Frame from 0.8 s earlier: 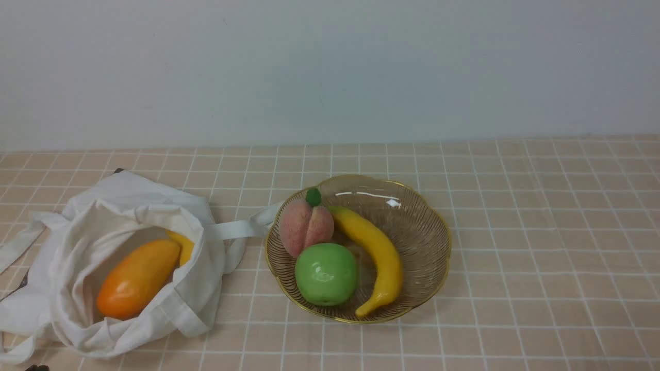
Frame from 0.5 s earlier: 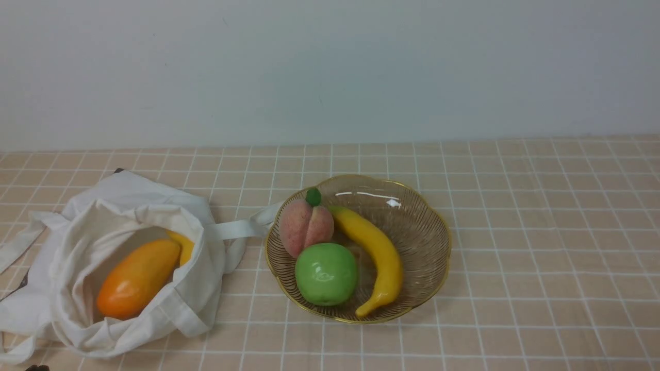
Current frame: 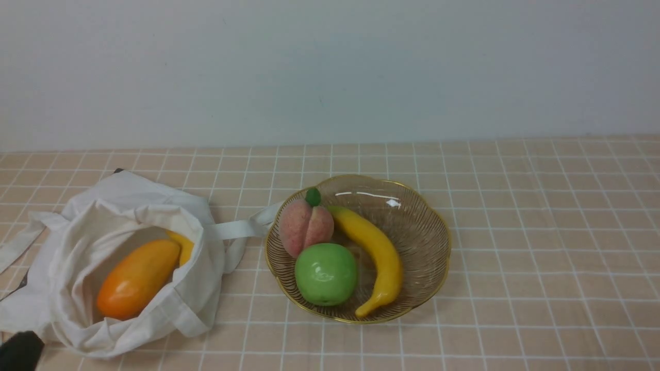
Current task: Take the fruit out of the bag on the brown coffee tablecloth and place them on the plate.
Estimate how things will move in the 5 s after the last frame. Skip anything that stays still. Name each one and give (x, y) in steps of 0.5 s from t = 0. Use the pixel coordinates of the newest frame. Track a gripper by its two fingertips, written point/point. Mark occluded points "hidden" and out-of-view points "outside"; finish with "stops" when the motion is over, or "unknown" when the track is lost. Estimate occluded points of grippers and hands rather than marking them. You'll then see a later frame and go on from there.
orange mango: (138, 279) (138, 279) (138, 279) (139, 279) (159, 275) (251, 253) (344, 231) (389, 227) (403, 235) stops
robot's left gripper: (36, 347)/(36, 347) outside (72, 275)/(75, 275) (100, 248)/(150, 265) (125, 275)/(163, 288) (138, 179)/(186, 185) (362, 210)/(400, 221) (334, 181)/(380, 194) (109, 24)/(109, 24) outside (0, 301)/(0, 301)

